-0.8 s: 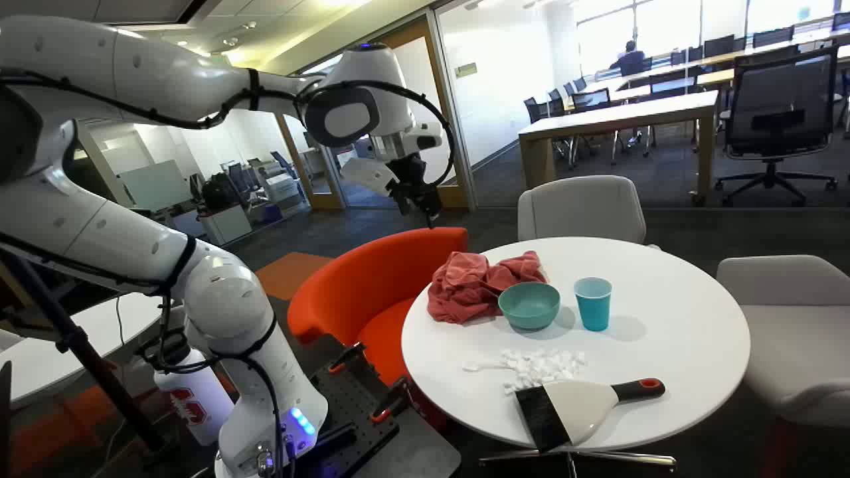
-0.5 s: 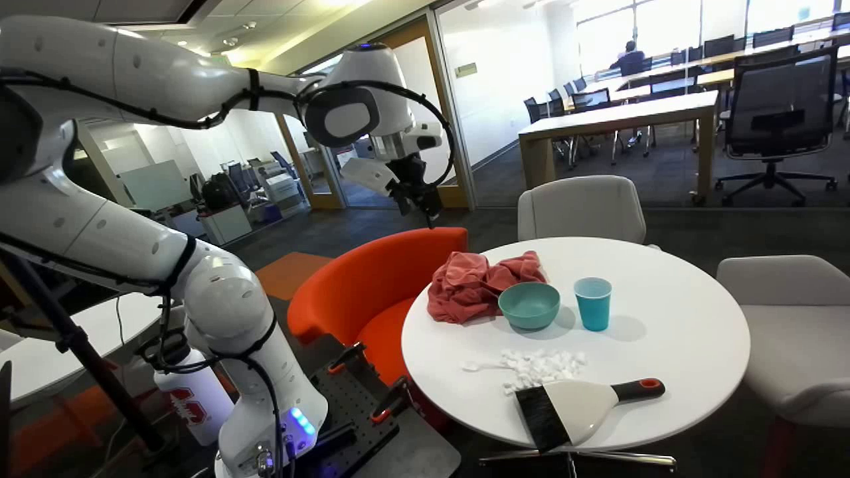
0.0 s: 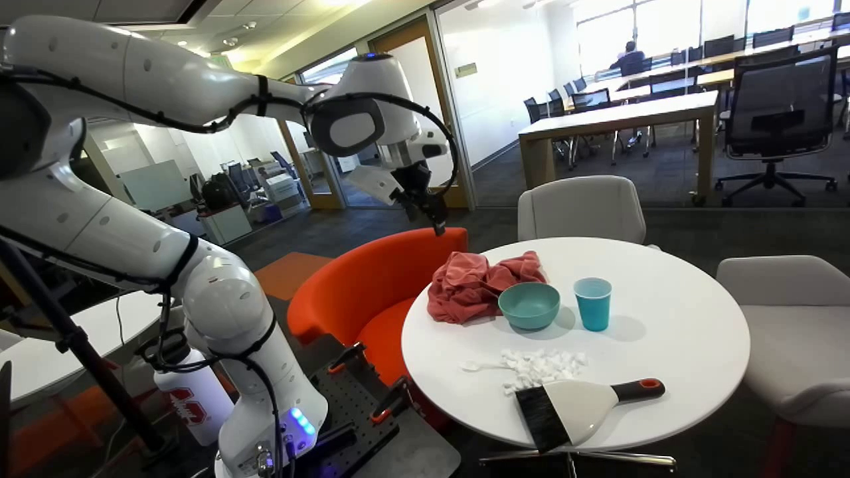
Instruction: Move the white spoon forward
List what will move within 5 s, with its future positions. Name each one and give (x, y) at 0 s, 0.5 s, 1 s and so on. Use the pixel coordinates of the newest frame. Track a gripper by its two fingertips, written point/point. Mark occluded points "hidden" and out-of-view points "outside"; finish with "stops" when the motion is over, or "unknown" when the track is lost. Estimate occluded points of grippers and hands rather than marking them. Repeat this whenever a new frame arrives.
white plastic spoon: (495, 366) (495, 366) (495, 366) (495, 366) (495, 366) (495, 366) (495, 366) (495, 366) (495, 366) (498, 354) (514, 336)
gripper: (442, 232)/(416, 220) (456, 284)/(437, 264) (470, 327)/(461, 302) (482, 361)/(478, 337) (484, 361)/(480, 337) (478, 369)/(477, 349) (491, 375)/(490, 355) (491, 372)/(490, 354) (492, 368)/(492, 365) (489, 355)/(488, 352) (510, 338)/(509, 335)

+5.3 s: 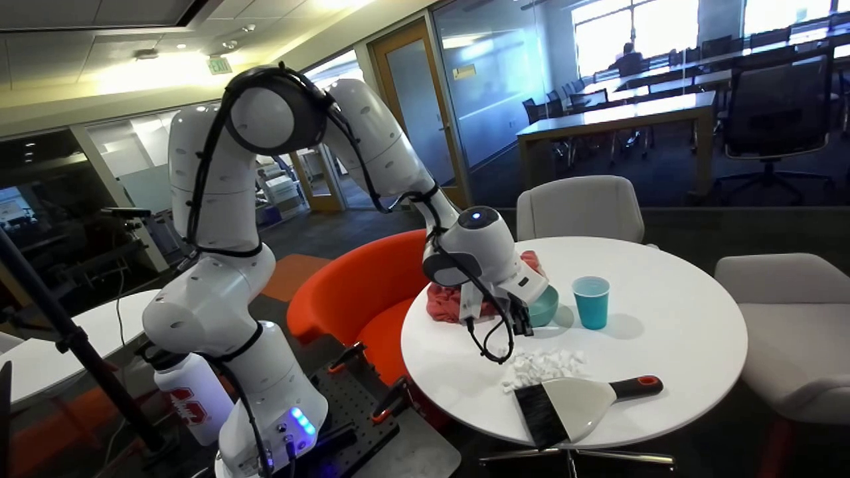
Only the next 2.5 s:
white plastic spoon: (534, 331) (549, 328) (619, 317) (673, 316) (691, 342) (693, 352)
gripper: (530, 335)/(530, 332) (544, 333)/(544, 330) (617, 322)/(617, 319) (679, 313)/(680, 310) (687, 331)/(697, 315) (687, 310)/(708, 276)

